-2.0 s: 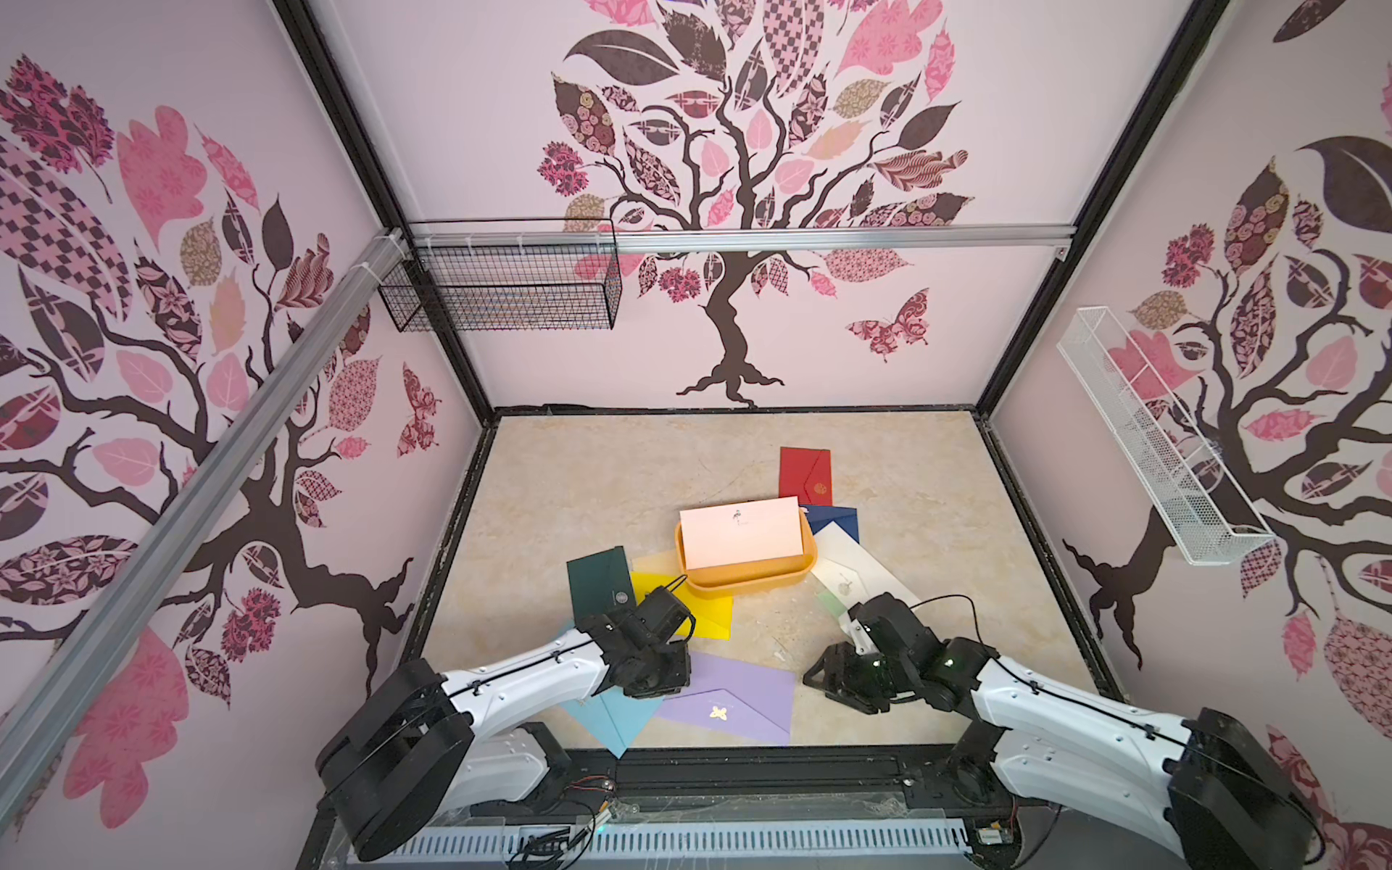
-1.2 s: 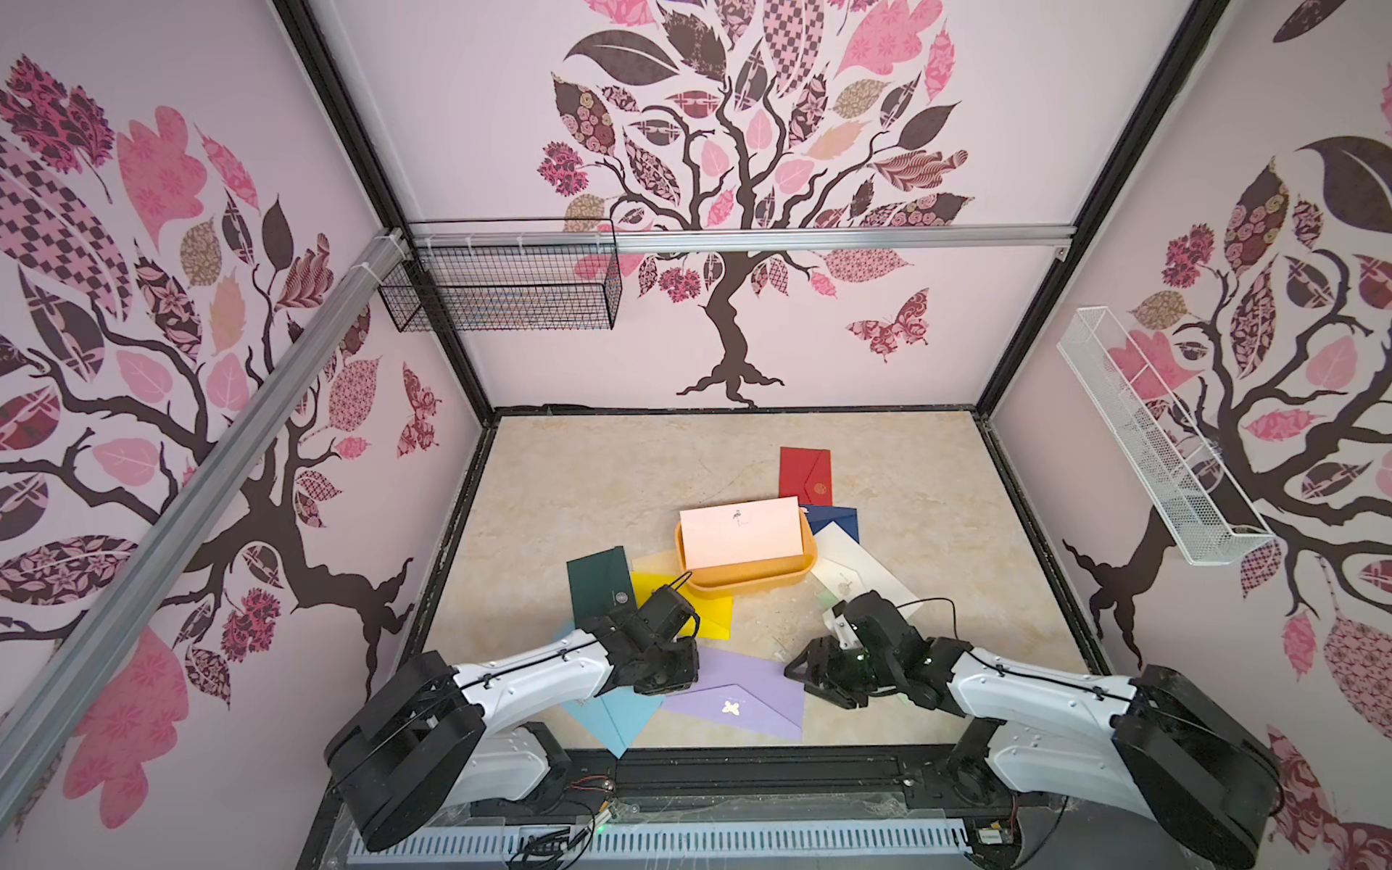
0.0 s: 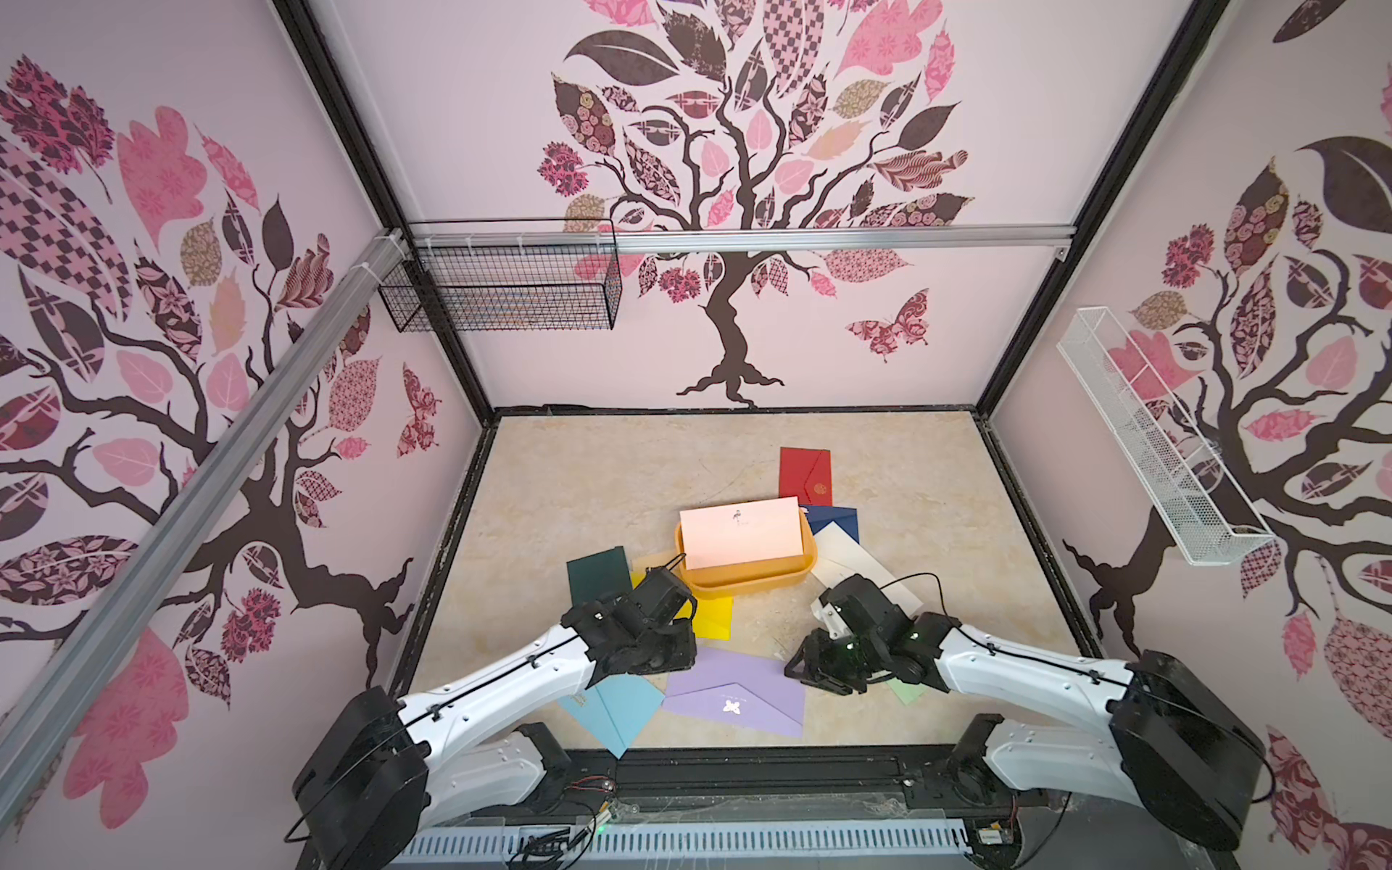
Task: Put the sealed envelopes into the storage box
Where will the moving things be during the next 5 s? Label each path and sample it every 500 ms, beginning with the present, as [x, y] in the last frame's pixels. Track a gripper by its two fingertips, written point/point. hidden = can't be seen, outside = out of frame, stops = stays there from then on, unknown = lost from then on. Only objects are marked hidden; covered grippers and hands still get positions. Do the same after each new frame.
lavender envelope: [735, 689] [735, 687] [749, 688] [759, 692] stops
robot's left gripper: [681, 653]/[695, 651] [651, 677]/[675, 671] [682, 668]/[705, 661] [690, 671]/[712, 664] stops
robot's right gripper: [785, 673]/[801, 680] [793, 680]/[807, 686] [806, 674]/[821, 680] [823, 684]/[848, 693] [802, 678]/[826, 691] [797, 664]/[818, 676] [815, 667]/[840, 677] [806, 662]/[828, 674] stops

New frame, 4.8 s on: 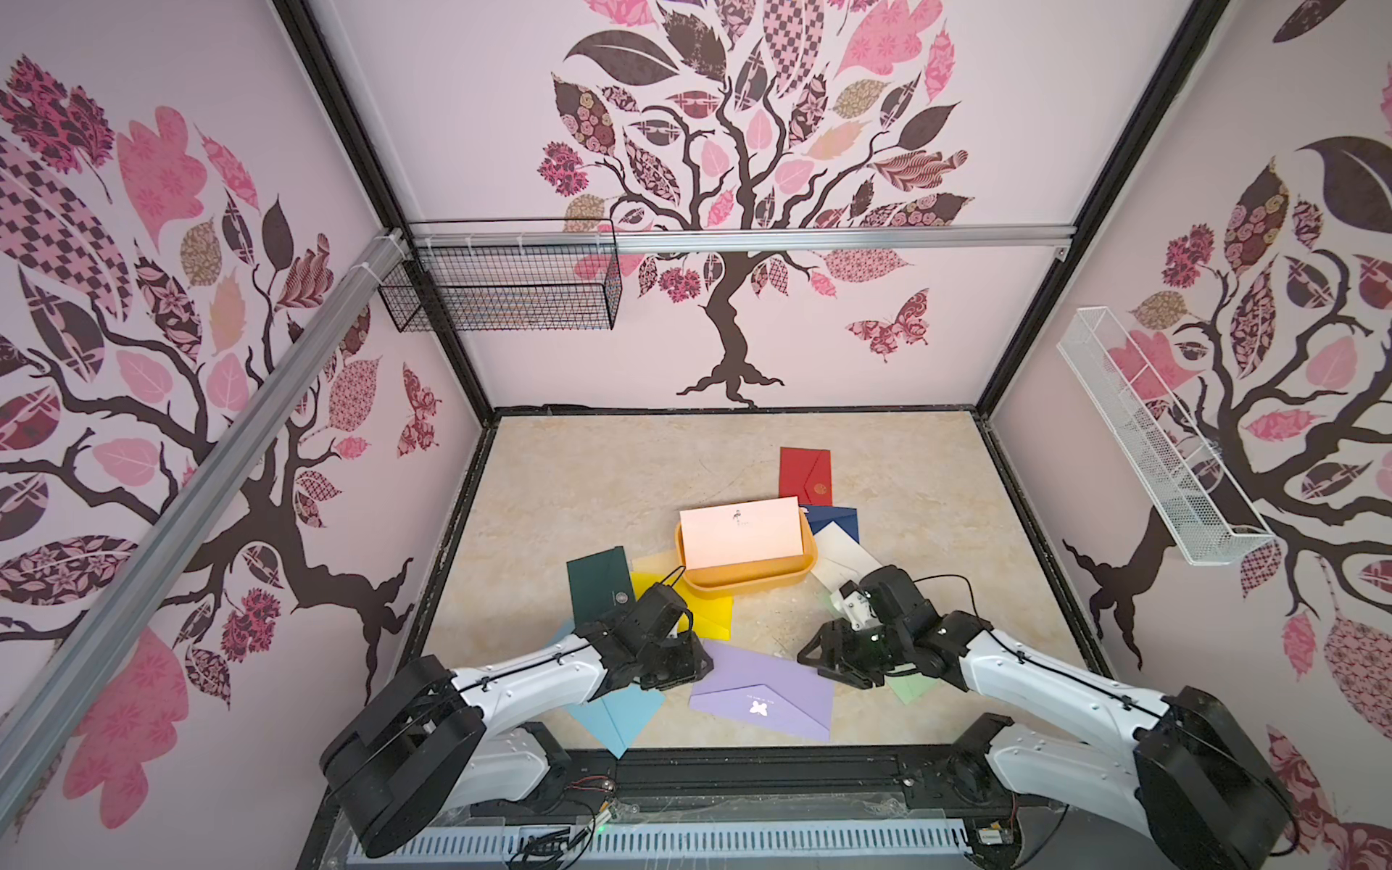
robot's right gripper: [798, 659]/[818, 671] [809, 665]/[832, 675] [813, 673]/[838, 682] [809, 669]/[833, 681] [799, 661]/[819, 672] [790, 681]/[816, 684] [776, 690]/[798, 689] [771, 695]/[784, 695] [776, 694]/[777, 694] [773, 685]/[774, 685] [771, 681]/[772, 681]

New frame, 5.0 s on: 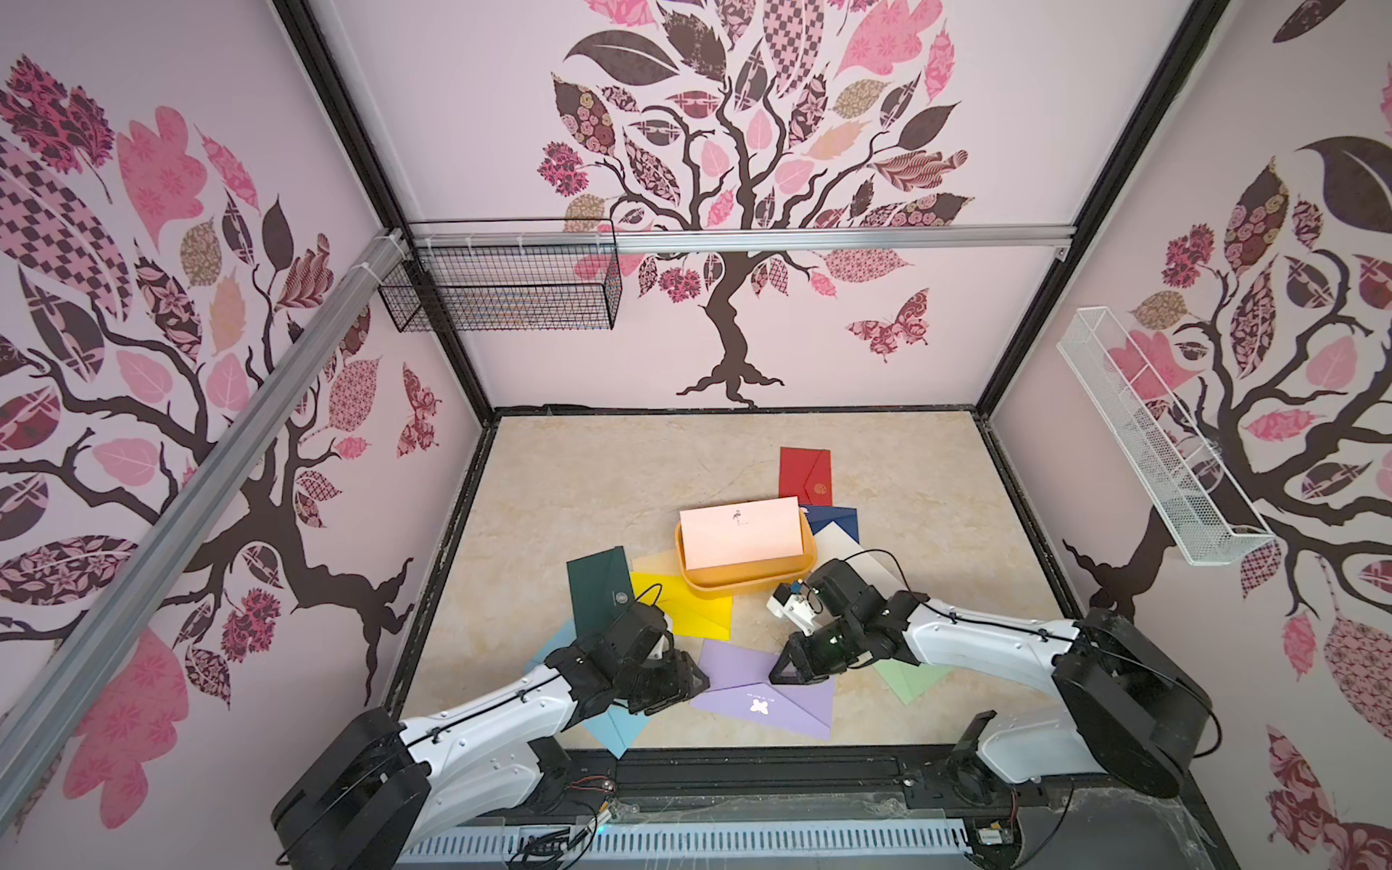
lavender envelope: [763, 687] [763, 687] [765, 687] [770, 685] [774, 681] [774, 681] [774, 681] [771, 681] [769, 672] [773, 616] [772, 568]
robot's left gripper: [685, 694]/[708, 685] [688, 696]/[710, 686] [689, 695]/[711, 685] [687, 694]/[711, 684] [685, 691]/[709, 680] [686, 698]/[710, 681] [699, 683]/[719, 667] [703, 665]/[712, 656] [712, 656]/[713, 655] [719, 613]/[720, 612] [727, 530]/[728, 529]
robot's right gripper: [771, 681]/[772, 681] [767, 683]/[779, 681] [764, 693]/[777, 691] [767, 693]/[768, 693] [766, 679]/[766, 679] [768, 676]/[768, 676] [764, 674]/[764, 674] [764, 677]/[764, 677] [763, 678]/[766, 679] [782, 608]/[800, 608] [817, 563]/[837, 559]

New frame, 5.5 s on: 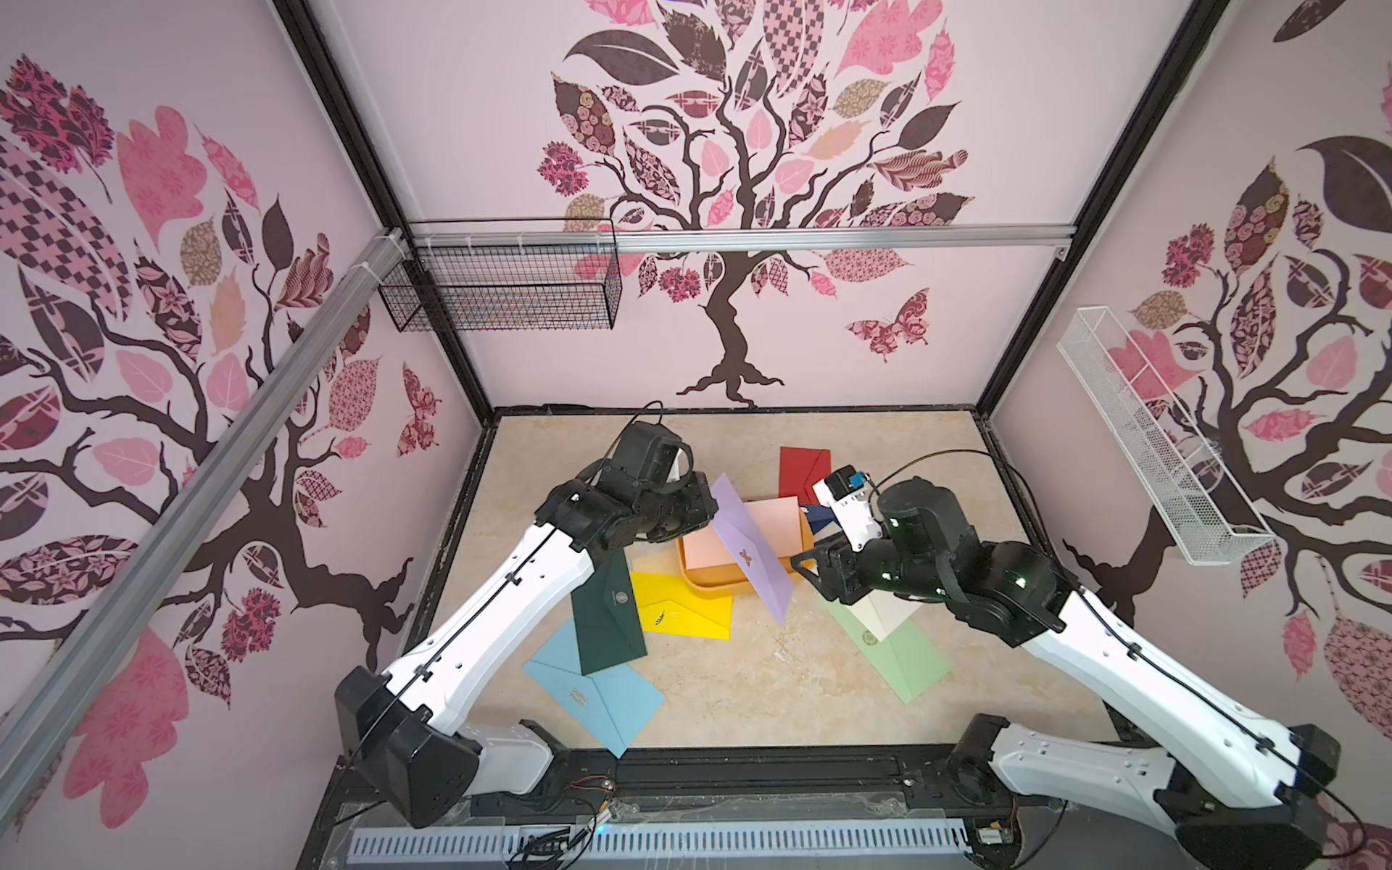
lavender envelope: [750, 546] [748, 484] [746, 435] [751, 437] [763, 443] [763, 442] [770, 446] [792, 431] [803, 470] [779, 514] [763, 532]
robot's left gripper: [712, 507]/[714, 506] [704, 477]/[705, 475] [688, 434]/[689, 433] [693, 433]/[694, 432] [702, 448]/[703, 446] [699, 448]/[700, 447] [696, 468]/[704, 451] [615, 559]/[648, 539] [604, 590]/[642, 575] [622, 561]/[666, 557] [672, 524]/[702, 565]
robot's right gripper: [792, 561]/[816, 547] [789, 538]/[814, 539] [764, 502]/[781, 513] [762, 479]/[774, 491] [771, 461]/[776, 470] [766, 465]/[768, 468] [773, 467]/[774, 467] [803, 437]/[804, 436] [811, 483]/[811, 482] [808, 521]/[808, 519] [808, 546]/[808, 545]

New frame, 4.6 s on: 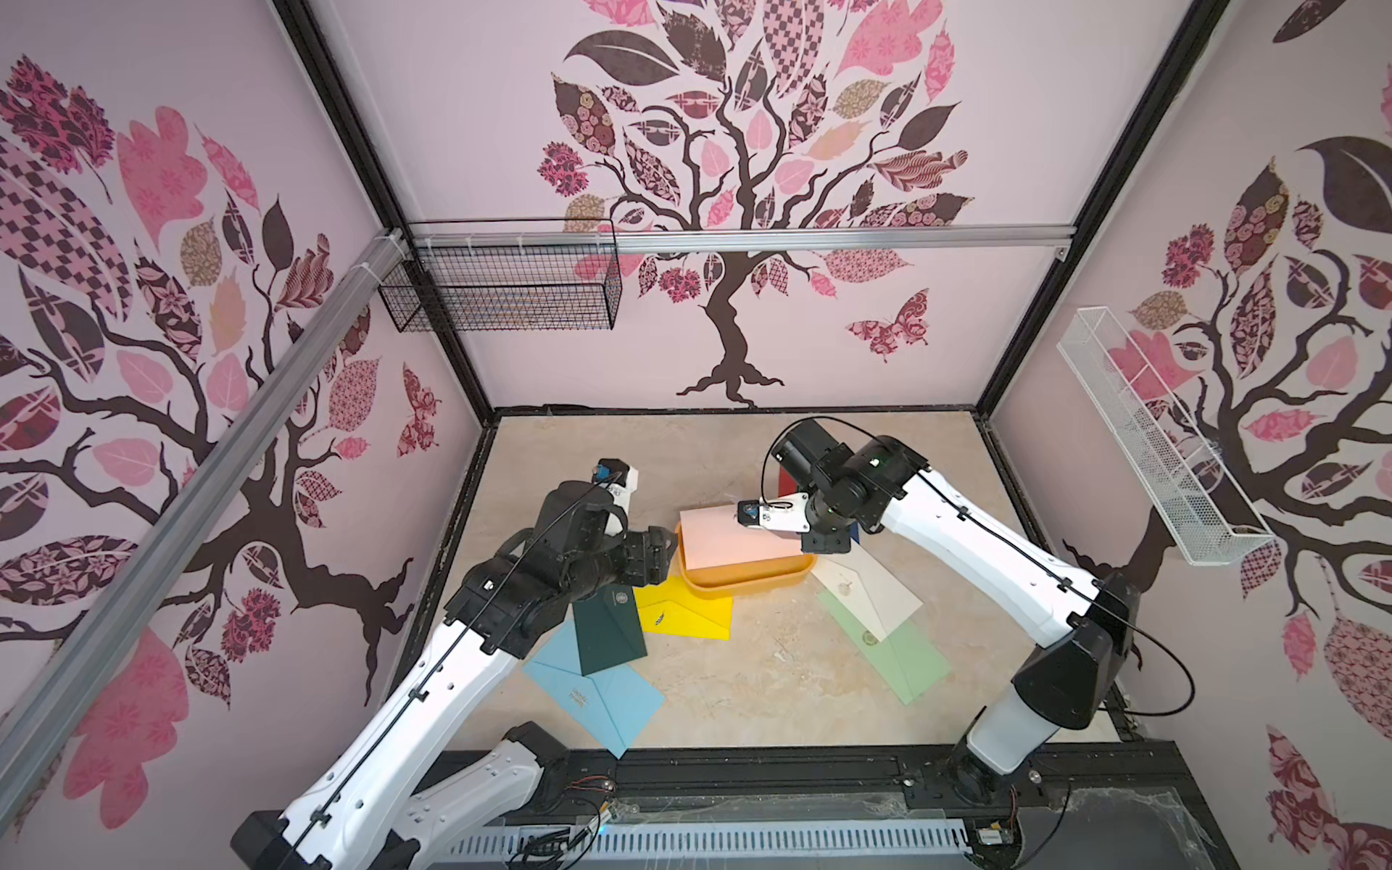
lavender envelope: [772, 522] [761, 535] [757, 544] [759, 546] [755, 539] [753, 539] [758, 543] [761, 526] [763, 502] [746, 519] [743, 525]
robot's left gripper: [630, 536]/[676, 541] [680, 526]/[705, 570] [722, 517]/[732, 552] [740, 542]/[741, 544] [713, 539]/[714, 540] [699, 540]/[700, 542] [705, 543]/[705, 545] [706, 545]/[707, 547] [626, 505]/[679, 536] [588, 567]/[642, 580] [586, 571]/[640, 585]
robot's right gripper: [808, 527]/[808, 526] [806, 549]/[805, 547] [800, 563]/[800, 562] [801, 563]/[801, 561] [803, 552]/[802, 520] [806, 543]/[807, 512] [798, 541]/[797, 518] [793, 532]/[793, 531] [790, 503]/[790, 502] [770, 514]/[769, 513] [765, 520]/[765, 519]

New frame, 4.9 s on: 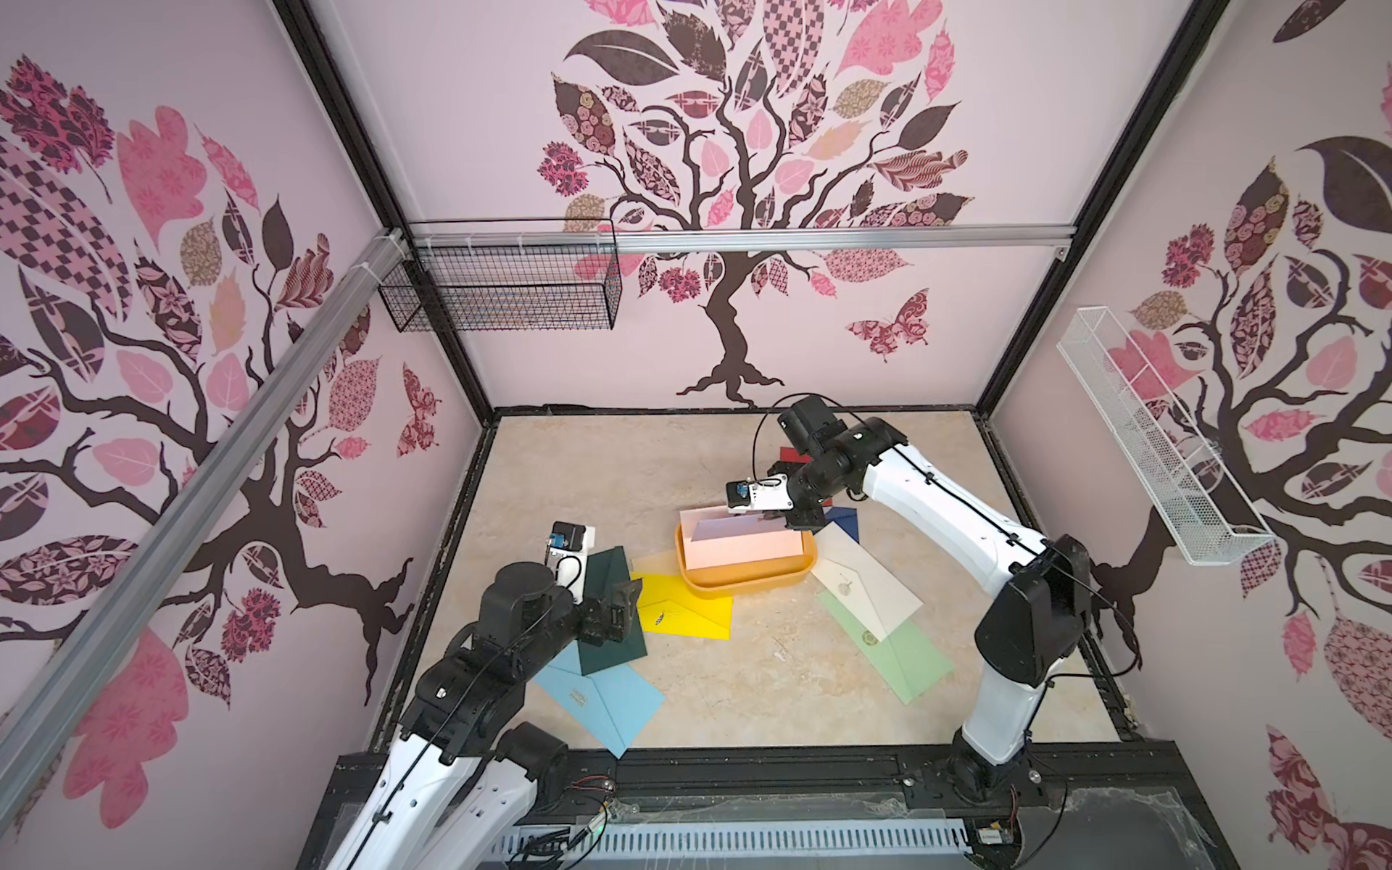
robot's left gripper: [587, 571]/[641, 584] [585, 572]/[640, 587] [586, 573]/[641, 588] [588, 573]/[644, 590] [590, 574]/[646, 591] [591, 574]/[647, 591] [589, 582]/[640, 573] [587, 601]/[621, 582] [602, 609]/[626, 593] [618, 597]/[623, 594] [620, 593]/[622, 592]
robot's right gripper: [767, 518]/[767, 517] [752, 530]/[752, 529] [752, 534]/[752, 533] [751, 530]/[750, 529] [747, 530]/[745, 520] [743, 516]/[742, 499] [756, 481]/[770, 460] [809, 550]/[828, 533] [800, 595]/[816, 584] [795, 602]/[809, 592] [788, 604]/[802, 596]

